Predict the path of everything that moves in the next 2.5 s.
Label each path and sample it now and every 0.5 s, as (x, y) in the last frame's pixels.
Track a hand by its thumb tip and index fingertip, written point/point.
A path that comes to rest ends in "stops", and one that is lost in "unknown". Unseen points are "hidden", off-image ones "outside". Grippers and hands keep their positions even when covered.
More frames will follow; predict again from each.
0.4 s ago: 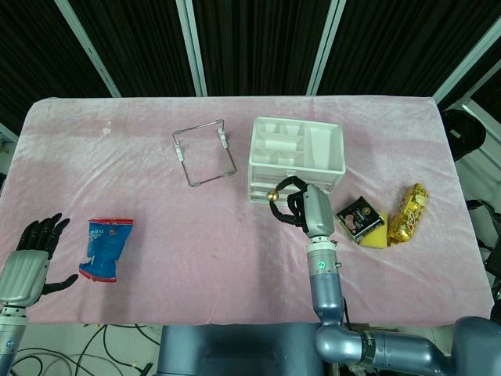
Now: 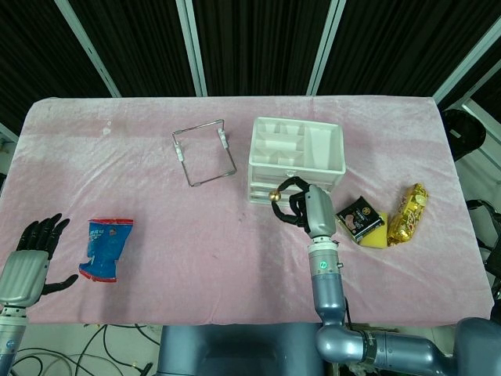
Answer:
small gold bell on string: (275, 196) (273, 197) (271, 202) (269, 205) (272, 203) (275, 201)
right hand: (274, 202)/(279, 190) (272, 203)/(277, 191) (270, 208)/(275, 196) (266, 217)/(274, 192) (268, 227)/(280, 188) (270, 233)/(286, 186)

